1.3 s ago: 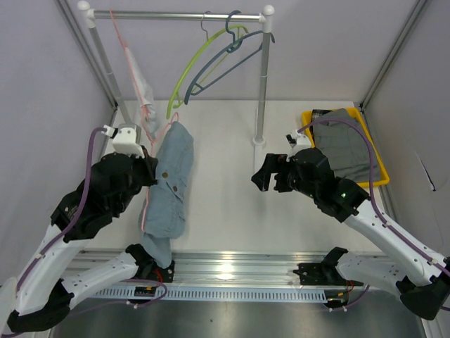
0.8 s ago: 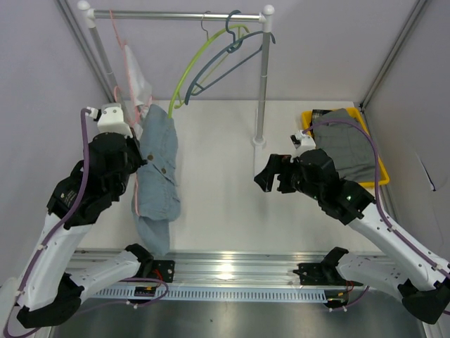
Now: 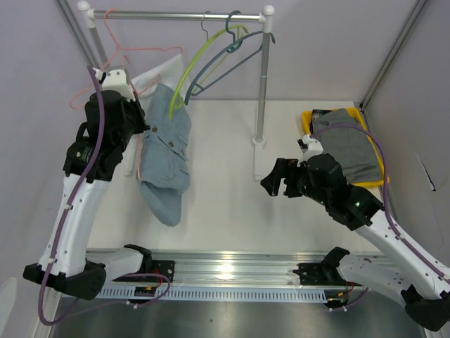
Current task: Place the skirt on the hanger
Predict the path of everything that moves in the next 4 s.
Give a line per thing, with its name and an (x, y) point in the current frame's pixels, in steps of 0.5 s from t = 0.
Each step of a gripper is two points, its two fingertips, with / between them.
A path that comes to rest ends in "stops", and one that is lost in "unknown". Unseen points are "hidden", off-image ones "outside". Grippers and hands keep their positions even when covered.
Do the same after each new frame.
blue denim skirt: (165, 152) (144, 131) (155, 118) (147, 104) (153, 104) (152, 101) (163, 103) (156, 100) (162, 101)
pink hanger with denim skirt: (143, 115) (135, 90) (136, 76) (136, 63) (139, 63) (140, 66) (146, 68) (147, 69) (154, 70)
pink hanger with white garment: (124, 66) (127, 65) (127, 65) (124, 64) (126, 65) (125, 67) (127, 69) (128, 70) (134, 70)
white garment: (142, 95) (134, 92) (133, 92) (129, 89) (131, 88) (129, 90) (137, 92) (136, 94) (143, 93)
robot's left gripper: (141, 111)/(141, 111) (137, 88)/(137, 88) (138, 72)/(138, 72) (135, 55)/(135, 55) (143, 62)/(143, 62) (128, 54)/(145, 52) (122, 49)/(143, 50) (182, 132)/(197, 138) (187, 160)/(201, 167)
robot's right gripper: (262, 181)/(284, 180) (268, 183)/(290, 182) (271, 185)/(294, 183) (273, 187)/(296, 185) (273, 187)/(296, 186) (273, 187)/(296, 186) (279, 173)/(302, 176) (328, 150)/(345, 166) (331, 149)/(349, 166)

